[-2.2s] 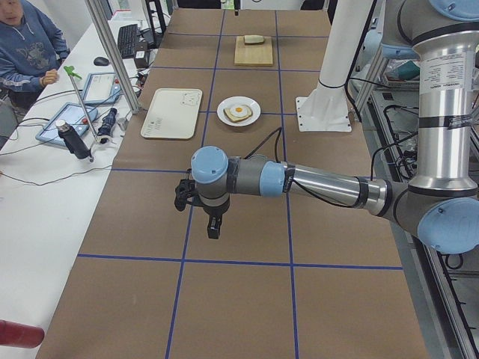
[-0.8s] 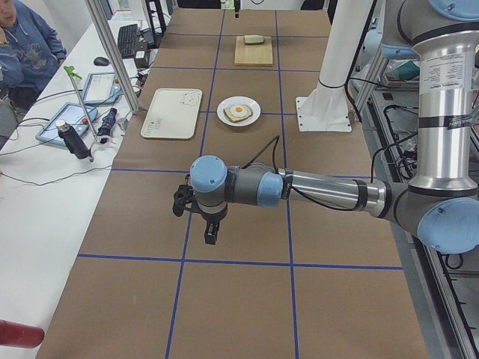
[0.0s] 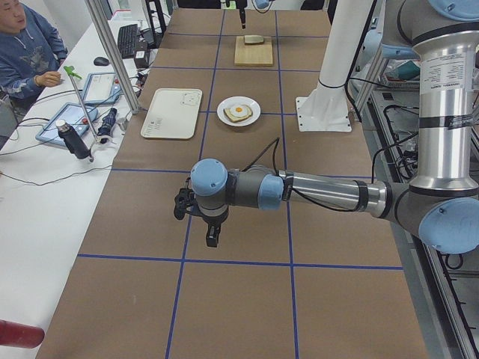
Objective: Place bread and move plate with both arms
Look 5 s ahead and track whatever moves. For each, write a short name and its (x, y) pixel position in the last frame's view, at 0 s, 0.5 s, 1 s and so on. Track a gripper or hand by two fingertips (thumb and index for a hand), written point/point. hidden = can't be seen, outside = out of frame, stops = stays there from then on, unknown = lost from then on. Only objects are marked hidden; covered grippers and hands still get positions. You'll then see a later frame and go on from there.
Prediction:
robot's right gripper: (244, 27)/(243, 22) (250, 33)/(249, 28) (251, 37)/(250, 34) (252, 38)/(251, 35) stops

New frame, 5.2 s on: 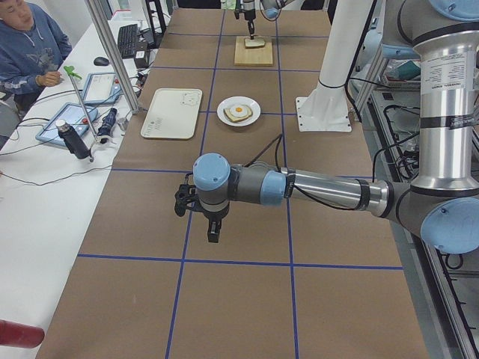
plain bread slice: (254, 43) (247, 44) (240, 45) (234, 51) (232, 72) (235, 92) (239, 99) (242, 105) (240, 107) stops
human hand on the left: (58, 72)/(61, 76) (57, 72)/(60, 76) (57, 72)/(60, 76) (57, 72)/(61, 77) (58, 73)/(64, 78) (58, 73)/(63, 78) (57, 71)/(60, 77) (54, 71)/(57, 76) (46, 74)/(49, 79) (38, 77)/(40, 83) (30, 82)/(33, 88)
robot's left gripper: (215, 237)/(220, 211) (216, 237)/(220, 211) (216, 237)/(220, 211) (216, 237)/(220, 211) (215, 237)/(219, 211) (215, 237)/(219, 211) (215, 236)/(219, 210) (215, 237)/(219, 210) (215, 237)/(219, 211) (214, 236)/(219, 210) (209, 226)/(211, 201)
robot's right gripper: (252, 38)/(252, 38) (252, 38)/(252, 38) (244, 36)/(244, 36) (230, 41)/(230, 41) (229, 66)/(229, 66) (230, 84)/(230, 84) (236, 94)/(235, 94) (236, 98)/(236, 98) (233, 101)/(233, 101) (231, 101)/(231, 101) (231, 94)/(225, 92)

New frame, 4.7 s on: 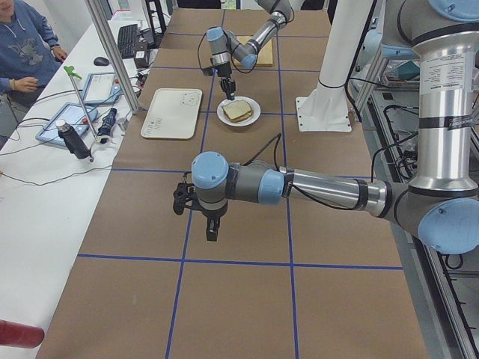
human hand on the left: (34, 79)/(37, 84) (27, 85)/(31, 90) (21, 91)/(24, 96) (18, 94)/(21, 99) (19, 95)/(22, 99) (10, 90)/(13, 95) (7, 87)/(9, 92) (10, 86)/(13, 92) (16, 90)/(19, 96) (20, 93)/(24, 98) (16, 89)/(19, 95)
robot's left gripper: (214, 235)/(218, 209) (208, 215)/(209, 190) (219, 170)/(216, 150) (235, 138)/(233, 122) (242, 133)/(239, 117) (240, 131)/(238, 113) (238, 133)/(236, 116) (243, 133)/(240, 116) (245, 130)/(243, 116) (245, 128)/(243, 118) (245, 126)/(244, 118)
robot's right gripper: (232, 101)/(229, 100) (229, 85)/(223, 84) (224, 59)/(221, 56) (228, 45)/(228, 41) (230, 41)/(230, 37) (231, 40)/(231, 36) (232, 35)/(232, 31) (236, 33)/(235, 28) (236, 29)/(235, 24) stops

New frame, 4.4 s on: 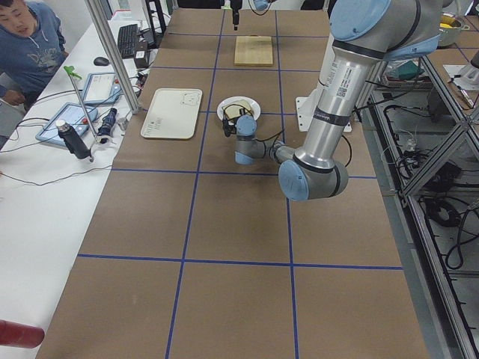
plain bread slice: (237, 109) (237, 109) (237, 108) (235, 105) (231, 101) (212, 89) (196, 95) (179, 101) (172, 105) stops
white plate with egg toast: (239, 111) (239, 111) (239, 110) (237, 108) (232, 104) (215, 92) (198, 98) (181, 104) (174, 107) stops
human hand on the left: (21, 93)/(25, 99) (17, 90)/(20, 95) (13, 87)/(16, 92) outside outside outside outside (27, 85)/(30, 90) (26, 68)/(29, 70) (24, 38)/(26, 34) (24, 15)/(26, 6)
human hand on the right: outside outside (56, 50)/(61, 55) (50, 50)/(55, 55) (44, 51)/(48, 55) (41, 53)/(46, 58) outside outside outside outside outside
robot's left gripper: (245, 128)/(243, 118) (244, 126)/(243, 118) (246, 125)/(245, 120) (246, 122)/(246, 121) (241, 113)/(240, 112) (225, 101)/(225, 100) (203, 107)/(202, 106) (192, 110)/(191, 110) (190, 111)/(189, 110) (190, 112)/(189, 110) (197, 113)/(191, 104)

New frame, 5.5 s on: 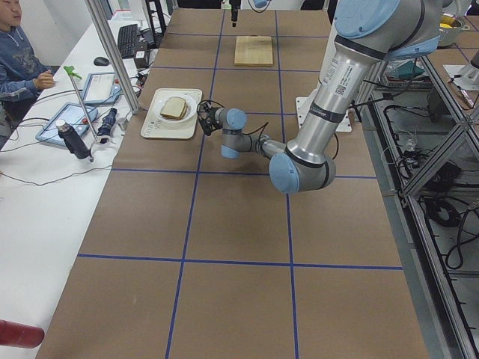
human hand on the left: (50, 71)/(54, 78) (50, 74)/(54, 80) (51, 75)/(56, 81) (54, 75)/(60, 81) (56, 75)/(62, 81) (57, 76)/(63, 82) (58, 76)/(63, 82) (58, 73)/(63, 78) (58, 65)/(62, 70) (57, 58)/(61, 61) (58, 57)/(62, 60)
human hand on the right: outside outside outside (38, 55)/(43, 60) (38, 54)/(43, 60) (38, 53)/(44, 59) outside outside outside (46, 49)/(50, 56) (51, 49)/(53, 56)
robot's left gripper: (209, 119)/(203, 109) (206, 147)/(202, 129) (181, 176)/(183, 155) (173, 198)/(183, 179) (198, 213)/(209, 194) (213, 222)/(221, 201) (213, 214)/(220, 192) (208, 212)/(217, 190) (207, 212)/(215, 190) (206, 216)/(214, 193) (202, 222)/(210, 200)
robot's right gripper: (234, 26)/(233, 20) (229, 20)/(228, 14) (229, 18)/(228, 12) (230, 19)/(229, 12) (233, 15)/(232, 8) (236, 15)/(235, 8) stops

